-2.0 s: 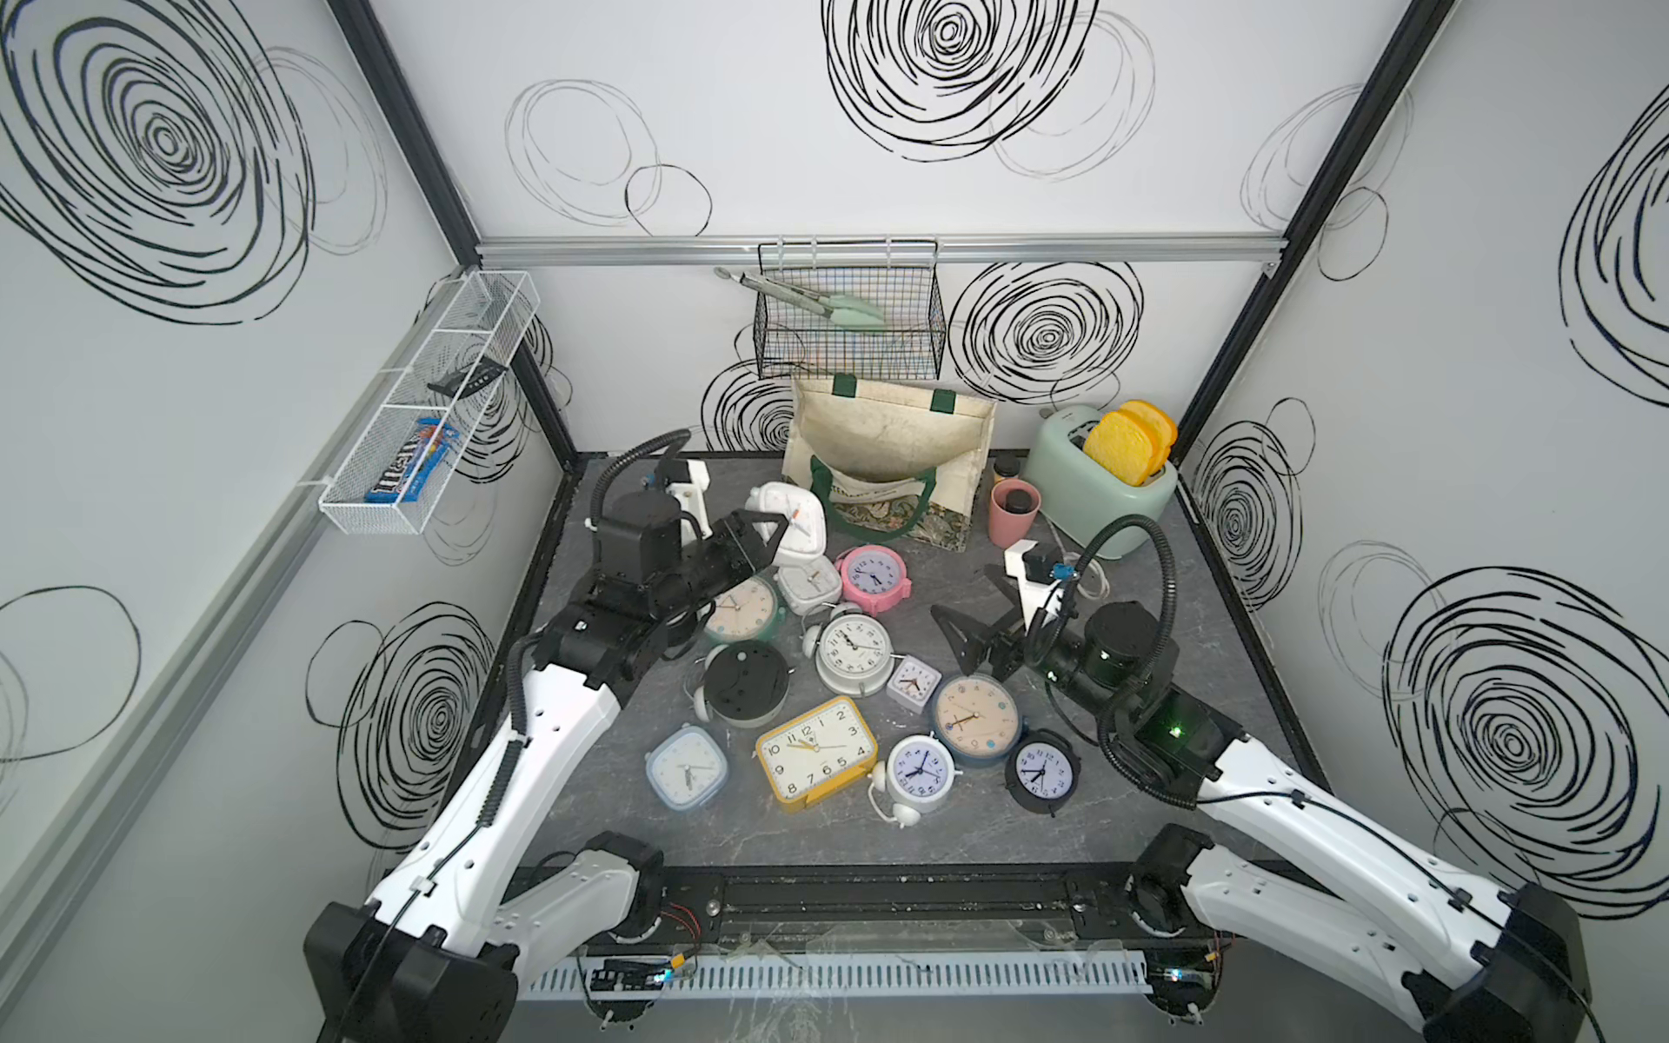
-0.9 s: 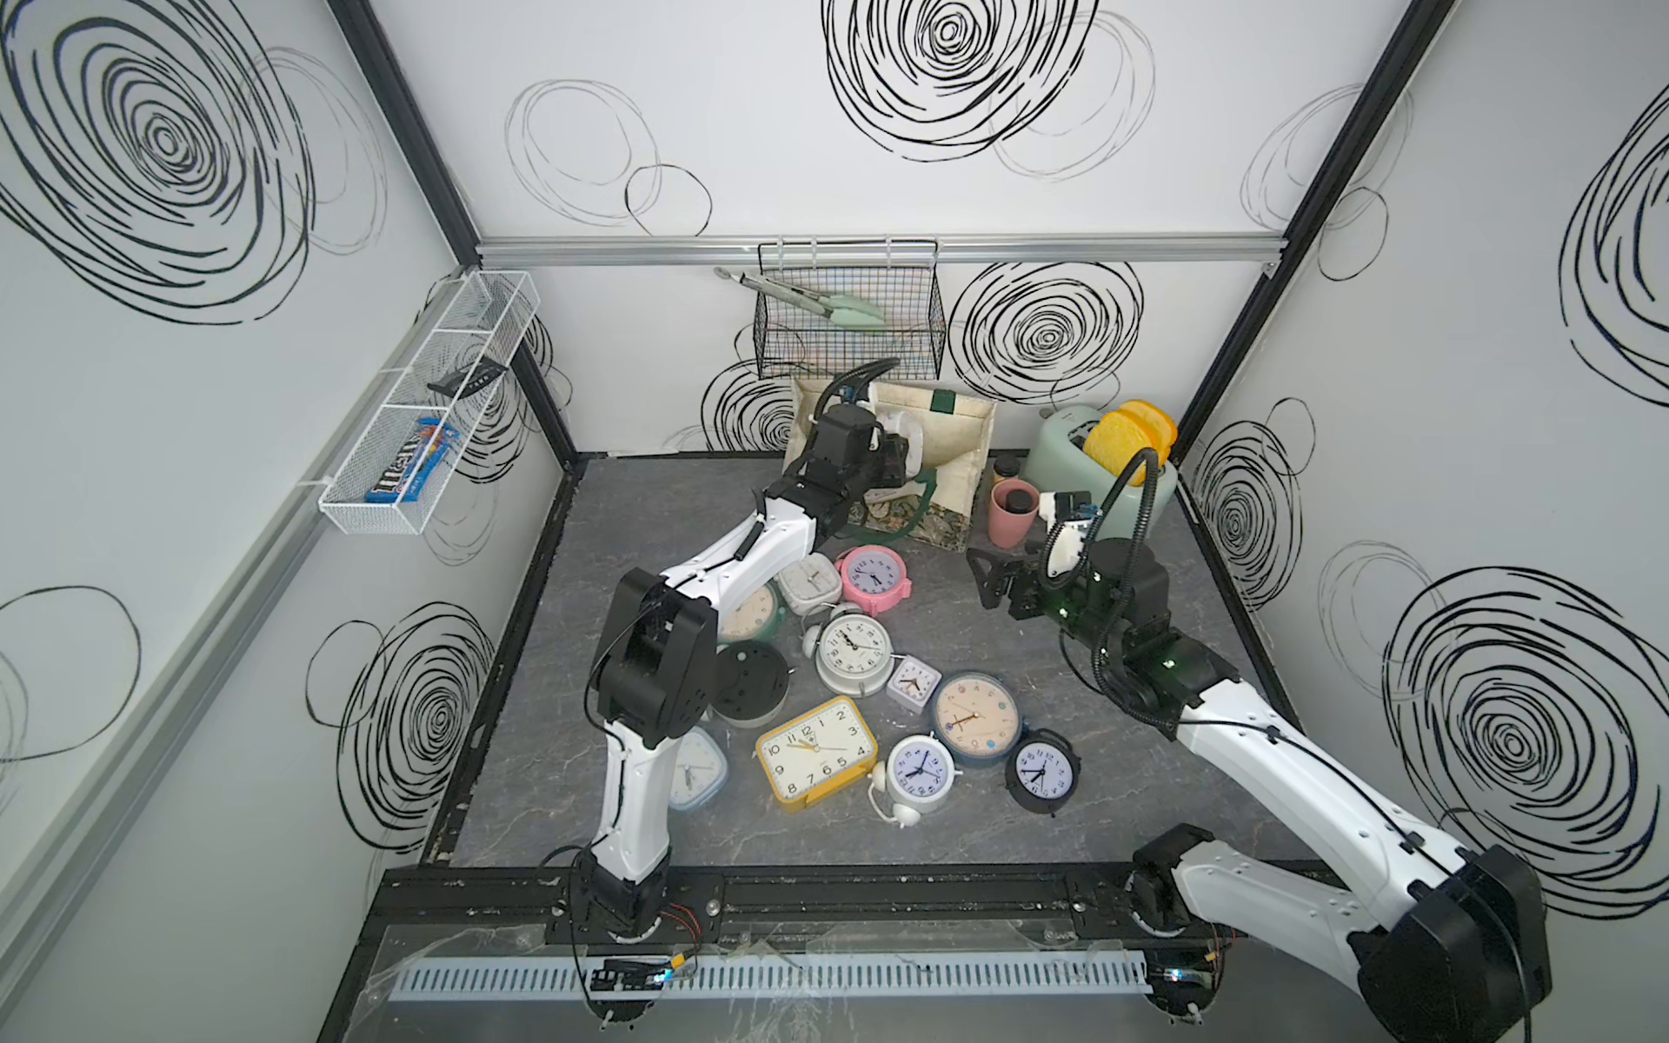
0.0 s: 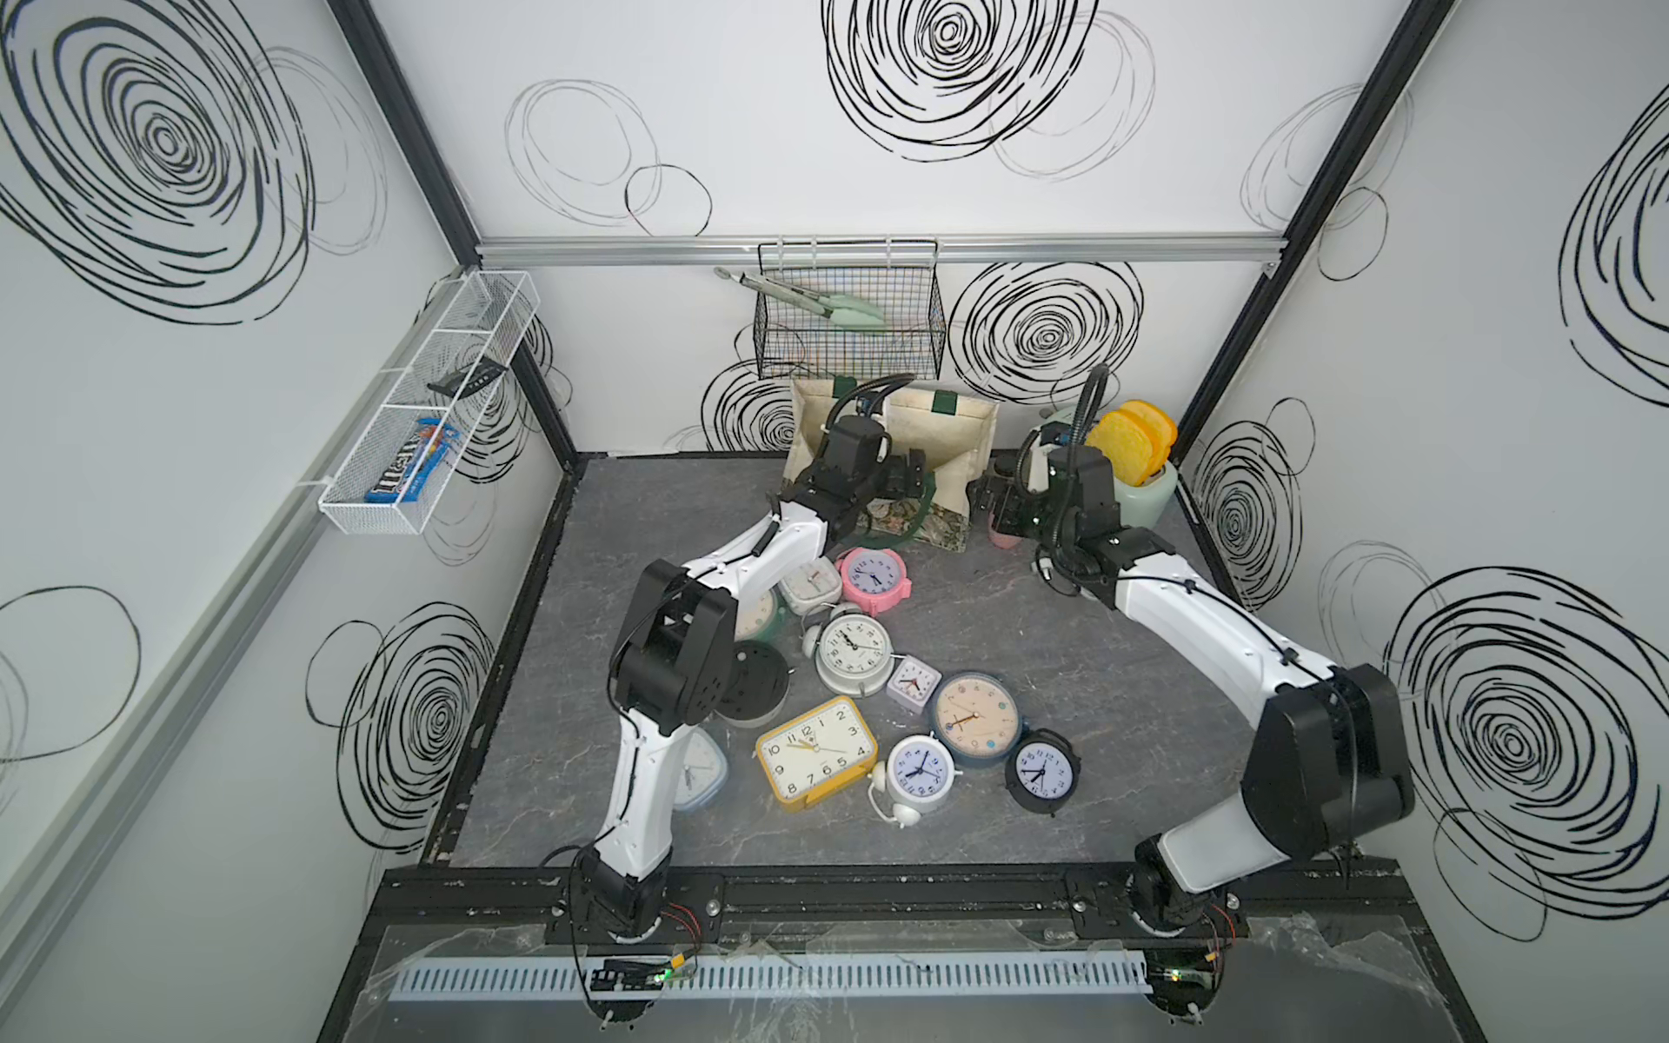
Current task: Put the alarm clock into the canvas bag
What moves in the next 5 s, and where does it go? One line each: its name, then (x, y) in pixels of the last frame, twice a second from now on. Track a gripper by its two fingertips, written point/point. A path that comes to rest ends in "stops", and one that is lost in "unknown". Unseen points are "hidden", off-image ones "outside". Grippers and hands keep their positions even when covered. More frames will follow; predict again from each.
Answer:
canvas bag with green handles: (887, 462) (887, 462) (885, 462) (871, 475) (907, 498) stops
robot's left gripper: (871, 449)/(925, 454) (828, 435)/(890, 437) (769, 509)/(831, 512) (730, 552)/(795, 559) (731, 563)/(795, 572) (743, 576)/(804, 591) (763, 615)/(819, 634) (793, 657)/(839, 686) stops
robot's right gripper: (971, 486)/(1026, 498) (960, 444)/(1008, 462) (961, 430)/(982, 440) (938, 468)/(941, 469) (963, 507)/(988, 519) (1020, 520)/(1074, 540) (1005, 705)/(1066, 734) (1003, 751)/(1069, 780) (1021, 755)/(1091, 785) stops

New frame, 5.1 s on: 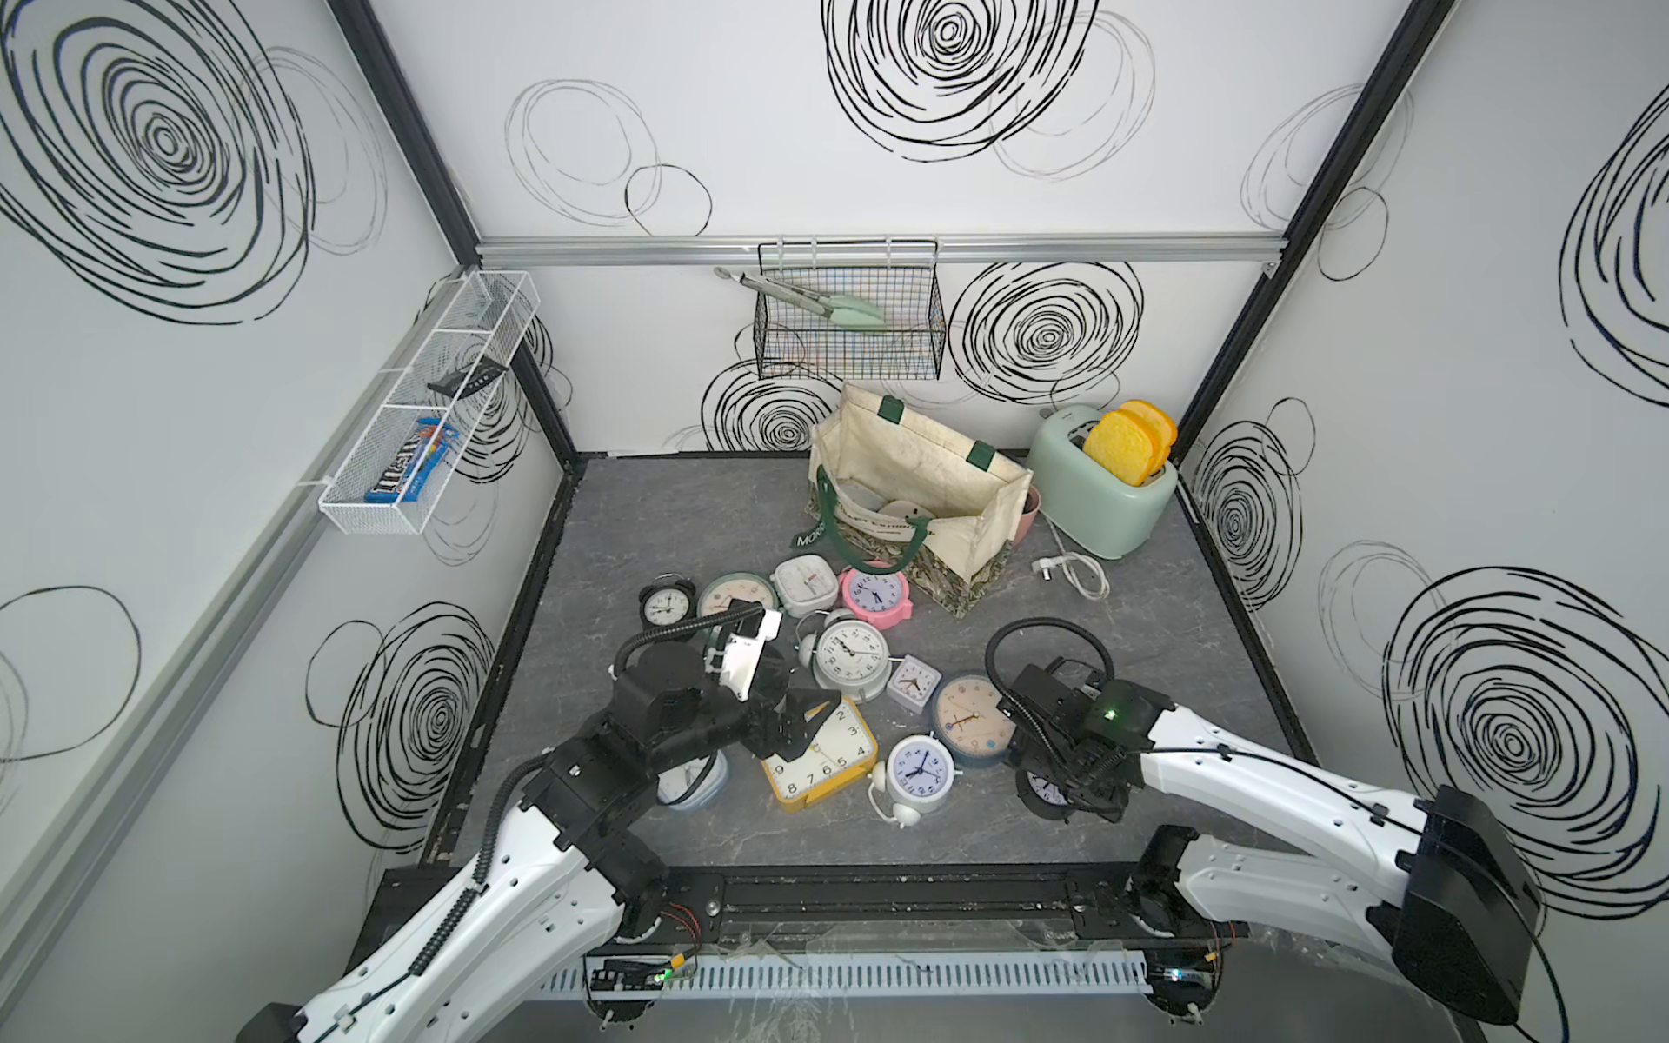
black twin-bell alarm clock: (1051, 774) (1051, 774) (1052, 776) (1046, 755) (1014, 690) (969, 626) (956, 626) (956, 626) (955, 577) (957, 494) (958, 494)
robot's left gripper: (796, 666)/(840, 697) (796, 667)/(840, 698) (796, 667)/(840, 699) (797, 668)/(841, 699) (821, 641)/(864, 662) (885, 588)/(931, 613) (909, 600)/(964, 629) (937, 618)/(959, 630) (870, 566)/(897, 568) (915, 454)/(941, 456) (951, 503)/(973, 511)
robot's right gripper: (1022, 755)/(1092, 793) (1029, 762)/(1098, 802) (1022, 759)/(1089, 799) (1024, 760)/(1087, 799) (983, 678)/(1037, 688) (928, 652)/(976, 617) (927, 652)/(974, 609) (925, 653)/(972, 609) (948, 647)/(1006, 605) (995, 597)/(1054, 589) (1015, 554)/(1065, 561)

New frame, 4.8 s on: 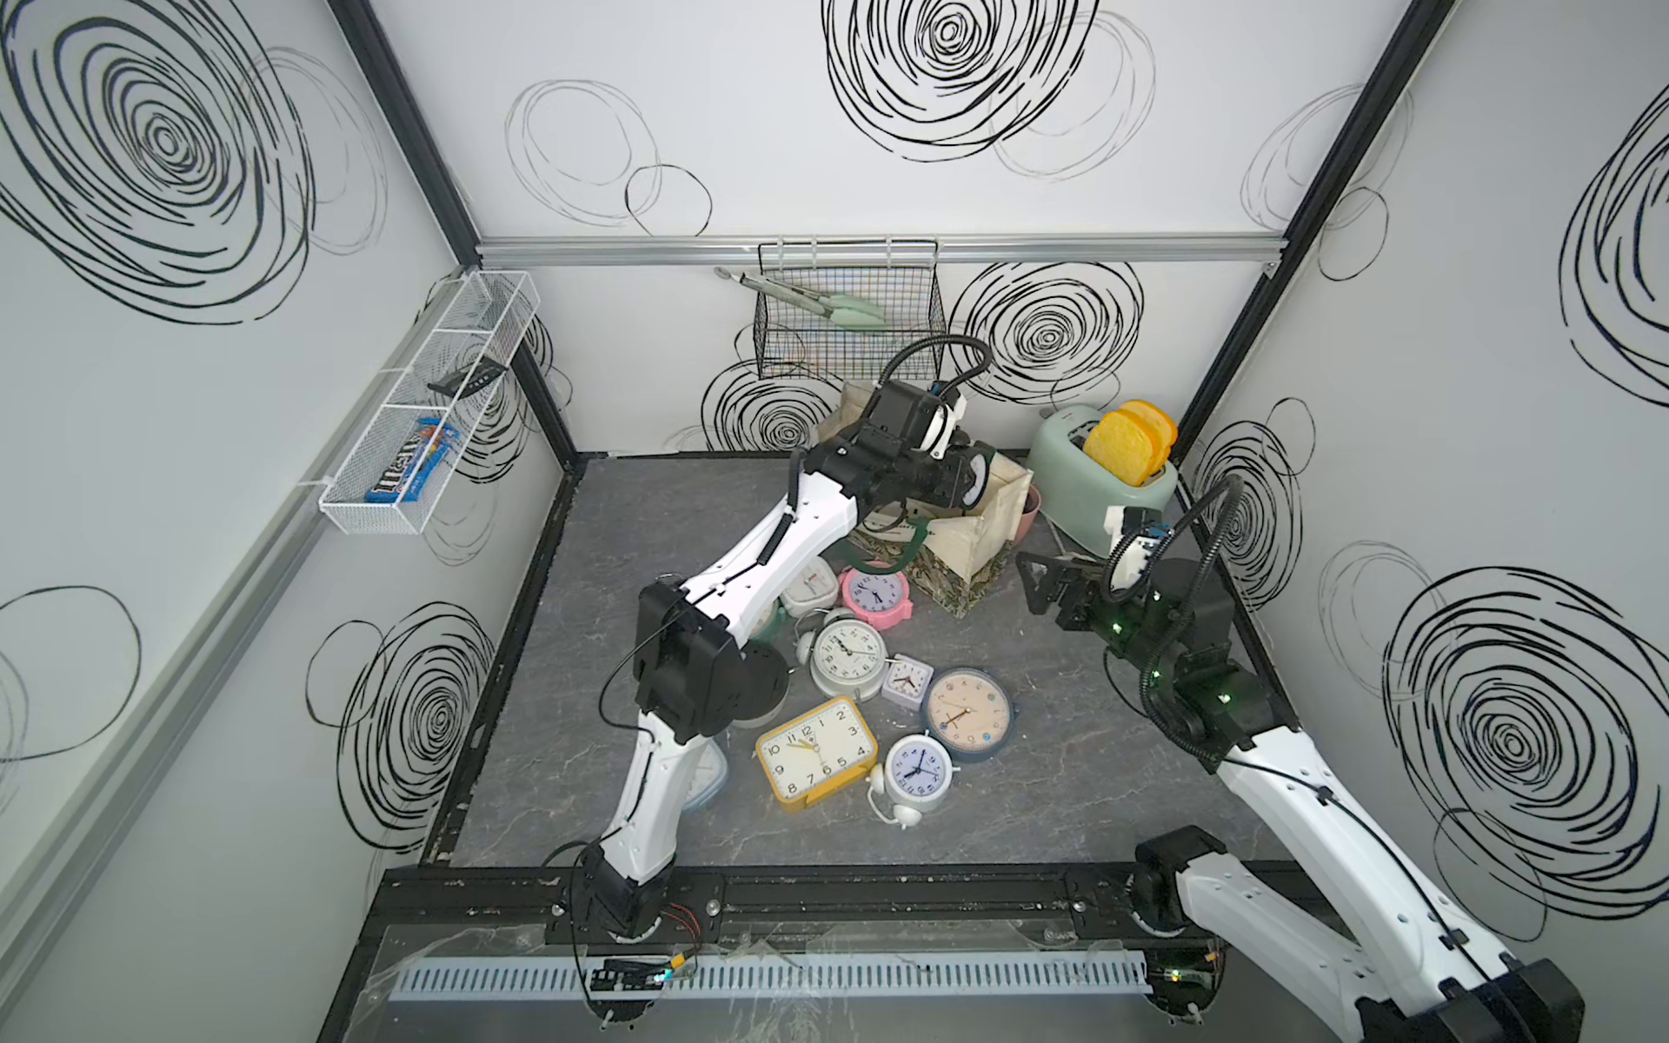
black twin-bell alarm clock: (960, 477) (955, 519) hidden hidden hidden hidden hidden hidden hidden hidden hidden
white twin-bell alarm clock: (915, 774) (915, 774) (915, 774) (915, 774) (915, 774) (915, 774) (915, 774) (910, 780) (912, 739) (932, 678) (957, 631)
robot's left gripper: (950, 471)/(973, 478) (954, 519)/(977, 528) (945, 508)/(989, 523) (875, 402)/(932, 408) (770, 568)/(823, 582) (772, 664)/(814, 690) (777, 663)/(818, 689) (777, 664)/(818, 688) (775, 663)/(816, 689) (808, 667)/(849, 690) (890, 643)/(919, 653)
robot's right gripper: (1017, 557)/(1069, 564) (1016, 559)/(1066, 567) (1024, 578)/(1074, 588) (1018, 603)/(1068, 606) (913, 730)/(964, 702) (901, 793)/(954, 761) (897, 795)/(950, 763) (890, 801)/(944, 765) (894, 786)/(943, 753) (929, 656)/(975, 647) (949, 640)/(988, 634)

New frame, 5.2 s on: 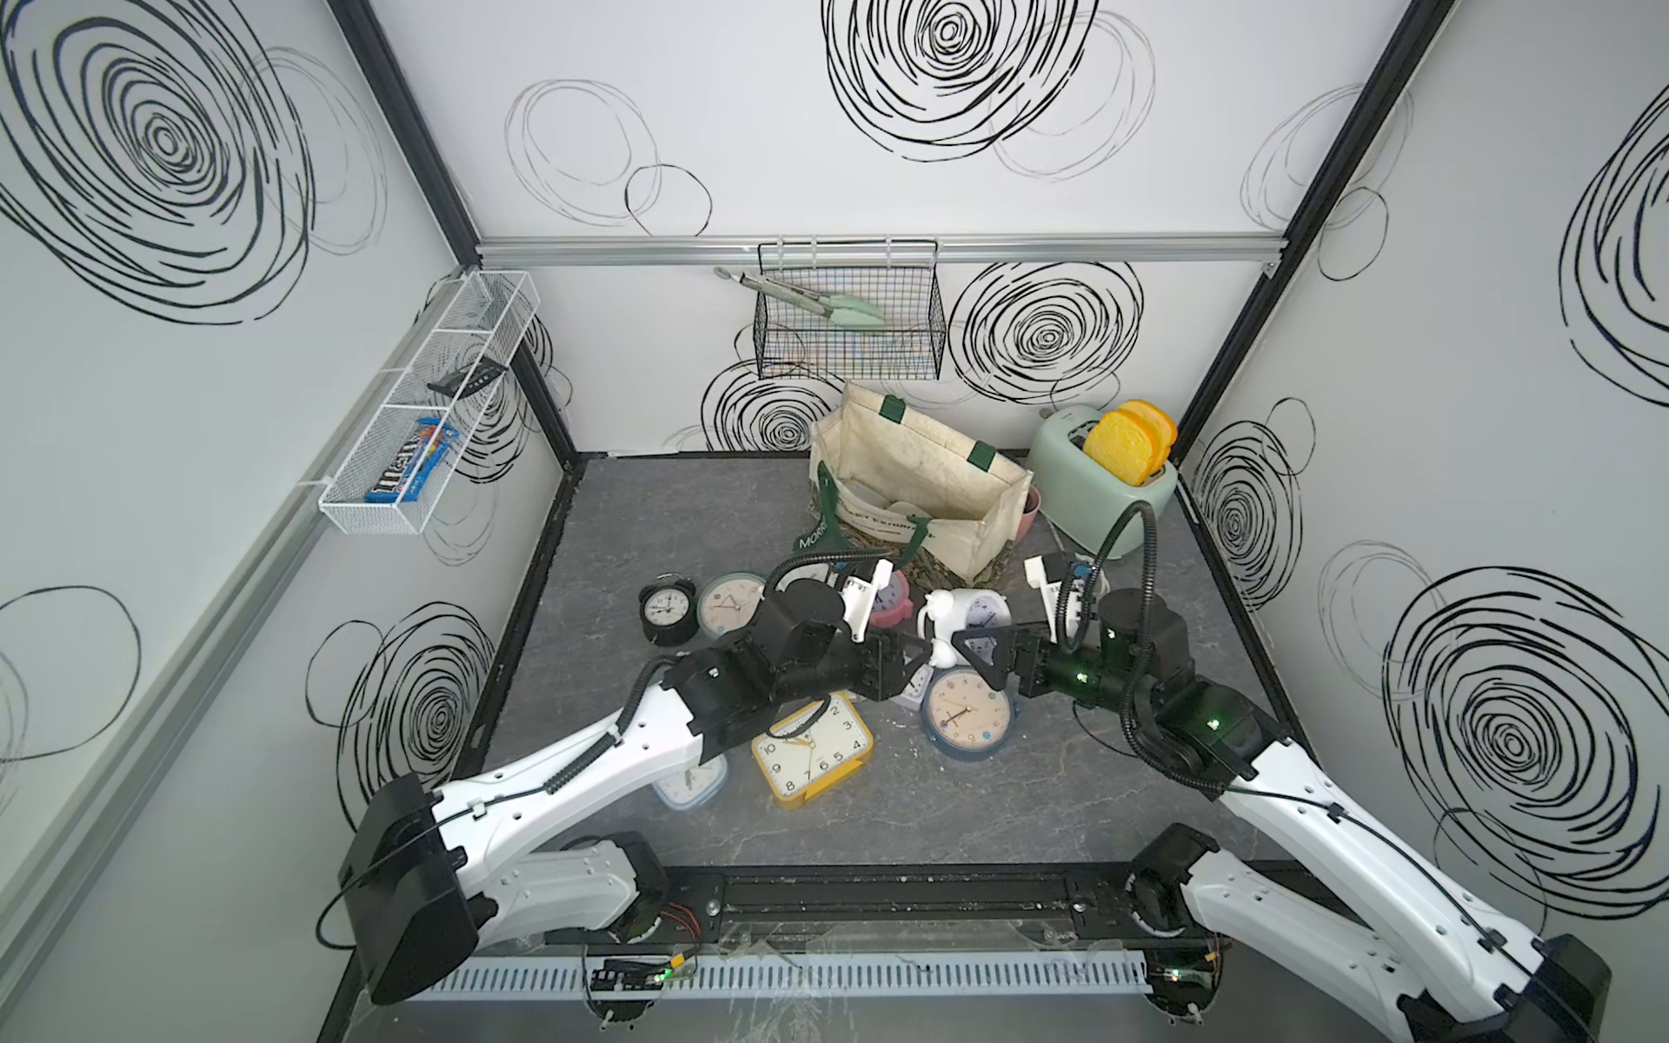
white twin-bell alarm clock: (962, 628) (965, 634) (936, 600) (947, 485) (949, 491) (944, 506) hidden hidden hidden hidden hidden
robot's left gripper: (905, 638)/(930, 645) (928, 633)/(935, 634) (906, 605)/(909, 605) (917, 458)/(920, 458) (949, 490)/(952, 491) (941, 515)/(947, 518) (932, 498)/(965, 510) (869, 427)/(926, 433) (853, 628)/(896, 644) (910, 778)/(934, 791) (935, 759)/(959, 767)
robot's right gripper: (953, 640)/(991, 634) (955, 647)/(992, 640) (955, 646)/(995, 633) (971, 656)/(1016, 642) (977, 663)/(1020, 650) (976, 667)/(1020, 656) (978, 667)/(1024, 657) (985, 672)/(1031, 675) (1001, 664)/(1039, 678) (982, 686)/(1017, 698) (967, 711)/(1003, 718)

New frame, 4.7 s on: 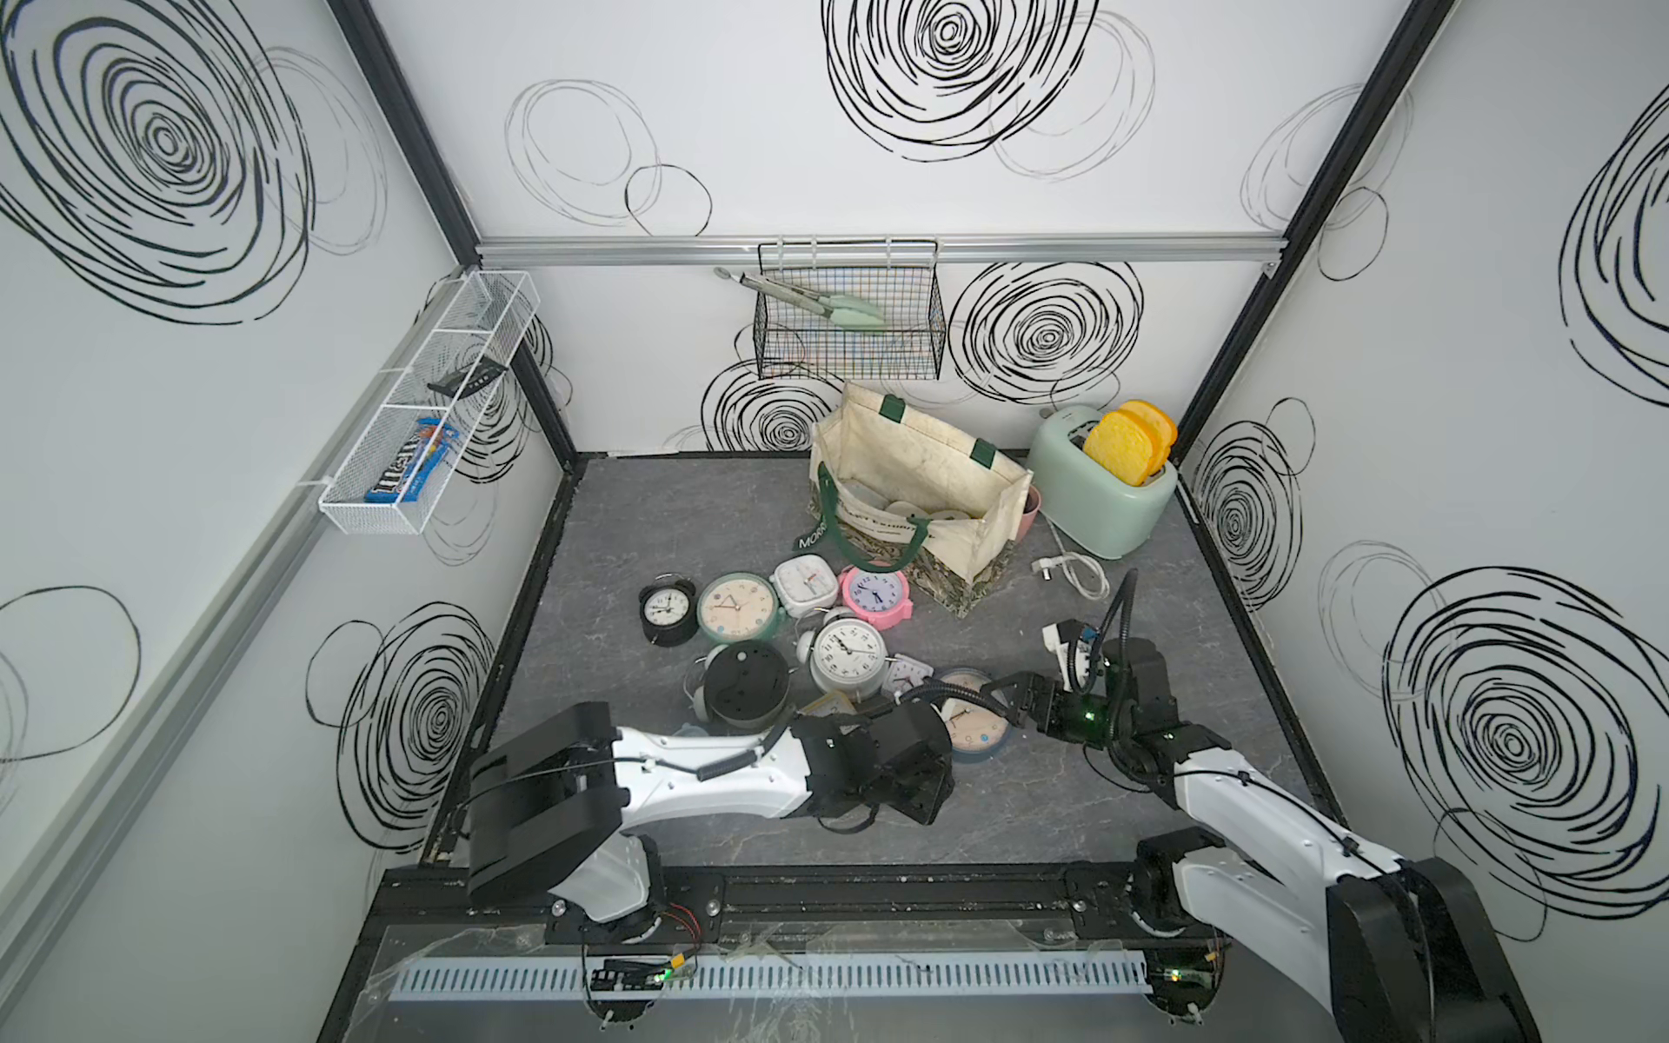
round blue clock with peach face: (968, 712) (960, 720) (969, 710) (979, 700) (973, 686) (970, 678) stops
robot's left gripper: (932, 772)/(956, 784) (929, 748)/(953, 755) (924, 713)/(949, 719) (949, 671)/(975, 677) (913, 600)/(948, 608) (778, 634)/(827, 651) (784, 666)/(826, 691) stops
robot's right gripper: (980, 693)/(1015, 705) (969, 720)/(1004, 725) (965, 754)/(998, 757) (962, 753)/(998, 753) (944, 741)/(981, 736) (933, 718)/(974, 709) (970, 711)/(1023, 710) (966, 705)/(1018, 706) (936, 736)/(989, 726) (922, 718)/(983, 722) (920, 713)/(984, 730)

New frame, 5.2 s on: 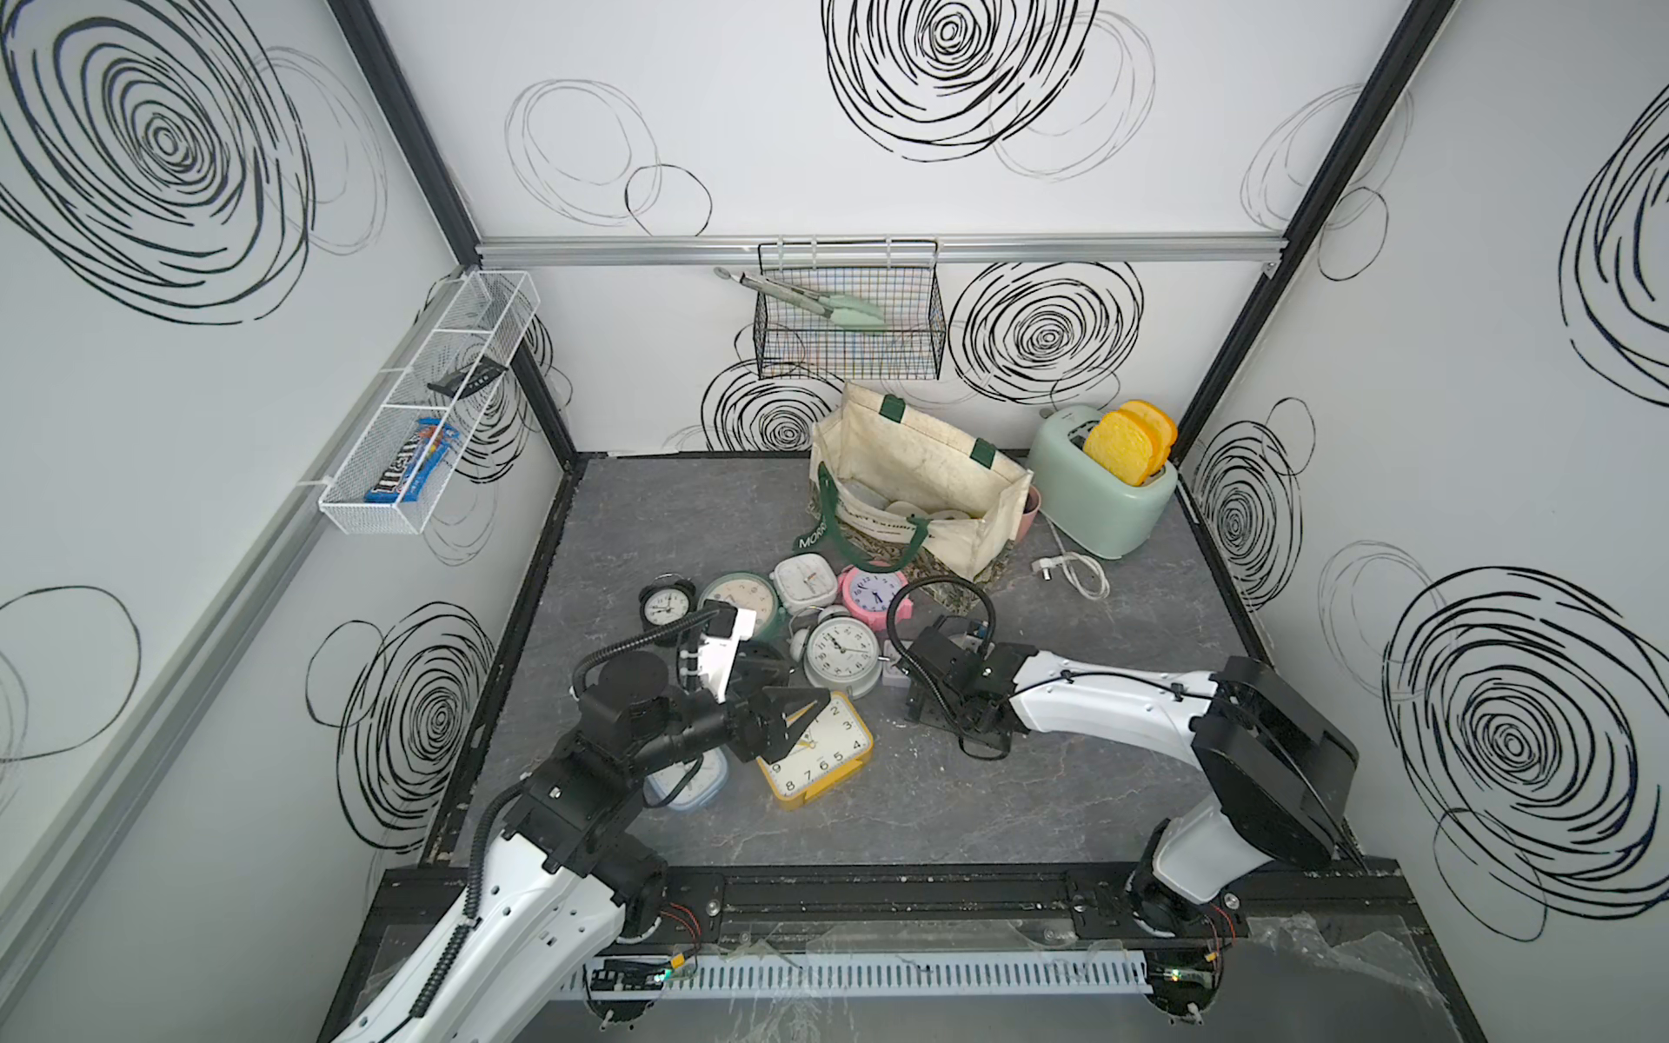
round blue clock with peach face: (965, 668) (965, 668) (967, 666) (971, 657) (961, 637) (954, 639) (951, 641) (939, 625) (911, 526) (945, 479) (960, 480)
robot's left gripper: (792, 667)/(827, 697) (796, 672)/(830, 704) (797, 673)/(831, 705) (800, 674)/(834, 704) (835, 671)/(873, 693) (897, 651)/(941, 673) (923, 640)/(953, 650) (910, 628)/(933, 631) (861, 495)/(887, 496) (920, 465)/(943, 472) (942, 481)/(963, 490)
robot's right gripper: (919, 703)/(983, 724) (929, 698)/(991, 720) (934, 695)/(986, 711) (944, 692)/(998, 702) (940, 689)/(986, 680) (939, 699)/(979, 678) (938, 701)/(977, 679) (932, 699)/(979, 671) (970, 644)/(1021, 634) (992, 545)/(1041, 562) (979, 495)/(1026, 518)

